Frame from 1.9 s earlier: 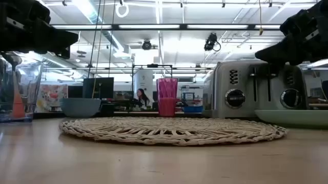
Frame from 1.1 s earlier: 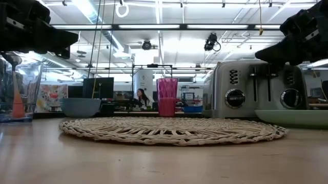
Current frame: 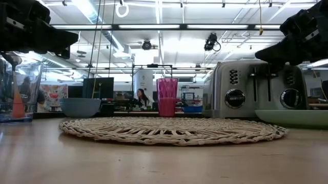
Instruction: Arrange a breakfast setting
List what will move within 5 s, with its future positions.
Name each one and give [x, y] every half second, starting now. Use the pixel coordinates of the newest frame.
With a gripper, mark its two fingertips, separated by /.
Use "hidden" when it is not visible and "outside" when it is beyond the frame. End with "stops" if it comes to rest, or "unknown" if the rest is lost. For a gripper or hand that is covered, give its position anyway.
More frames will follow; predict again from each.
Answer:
blue bowl: [80, 108] [80, 108] [80, 108] [80, 108] [80, 108] [80, 108] [80, 108] [80, 108] [81, 106] [81, 96] [111, 72]
robot's left gripper: [80, 38]/[78, 37] [80, 38]/[78, 37] [80, 38]/[78, 37] [78, 13]/[76, 11] [95, 2]/[96, 1] [103, 47]/[104, 46] [94, 83]/[98, 83] [87, 95]/[96, 95] [87, 103]/[93, 104] [89, 99]/[89, 99] [108, 69]/[108, 69]
robot's right gripper: [254, 56]/[254, 56] [254, 56]/[254, 56] [254, 56]/[254, 56] [251, 48]/[251, 49] [249, 36]/[249, 36] [256, 13]/[256, 14] [243, 35]/[243, 36] [242, 31]/[241, 41] [241, 31]/[241, 41] [242, 30]/[241, 39] [236, 28]/[237, 33]

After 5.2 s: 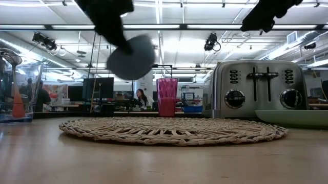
blue bowl: [131, 59] [174, 64] [178, 87] [183, 94] [190, 100] [193, 101] [195, 101] stops
green plate: [304, 119] [304, 119] [304, 119] [304, 119] [304, 119] [304, 119] [292, 110] [228, 70] [165, 29] [133, 35] [122, 71]
robot's left gripper: [133, 52]/[133, 52] [175, 60]/[175, 60] [176, 80]/[175, 80] [174, 96]/[173, 96] [172, 95]/[169, 96] [150, 55]/[146, 51] outside outside outside outside outside
robot's right gripper: [241, 26]/[240, 31] [277, 48]/[273, 55] [294, 63]/[292, 69] [287, 60]/[288, 68] [277, 76]/[284, 81] [266, 107]/[274, 108] [287, 125]/[290, 124] [266, 47]/[266, 47] outside outside [146, 84]/[146, 84]

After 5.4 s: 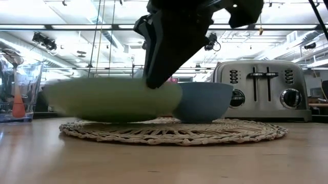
blue bowl: [197, 102] [197, 102] [194, 102] [189, 102] stops
green plate: [113, 99] [113, 110] [113, 114] stops
slice of toast: hidden hidden hidden hidden hidden hidden hidden hidden [213, 49] [179, 1] [141, 53]
robot's right gripper: [150, 86]/[147, 85] [202, 50]/[196, 52] [246, 87]/[245, 89] [228, 98]/[230, 99] [227, 43]/[234, 42] [215, 58]/[223, 58] [217, 68]/[224, 67] [223, 72]/[226, 72] [221, 41]/[221, 41] outside [134, 33]/[134, 33]

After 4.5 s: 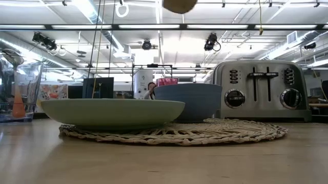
slice of toast: [179, 1] [141, 53] [113, 87] [114, 96] hidden hidden hidden hidden hidden hidden hidden
robot's right gripper: outside [134, 33]/[134, 33] [117, 78]/[117, 78] [118, 94]/[118, 88] [146, 25]/[150, 31] outside/[185, 5] outside outside outside outside outside

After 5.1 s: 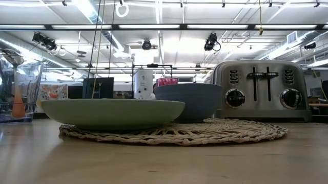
robot's right gripper: outside outside outside outside outside outside outside outside outside [143, 28]/[143, 28] [132, 75]/[133, 76]

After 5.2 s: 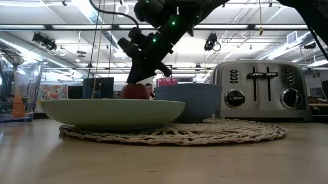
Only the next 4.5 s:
robot's left gripper: outside outside outside [52, 5]/outside [42, 22]/[46, 17] [58, 42]/[64, 39] [63, 54]/[70, 48] [56, 44]/[63, 39] [31, 22]/[43, 16] [71, 25]/[79, 16]
robot's right gripper: [130, 83]/[130, 83] [130, 85]/[134, 86] [123, 69]/[128, 71] outside outside outside outside outside outside outside

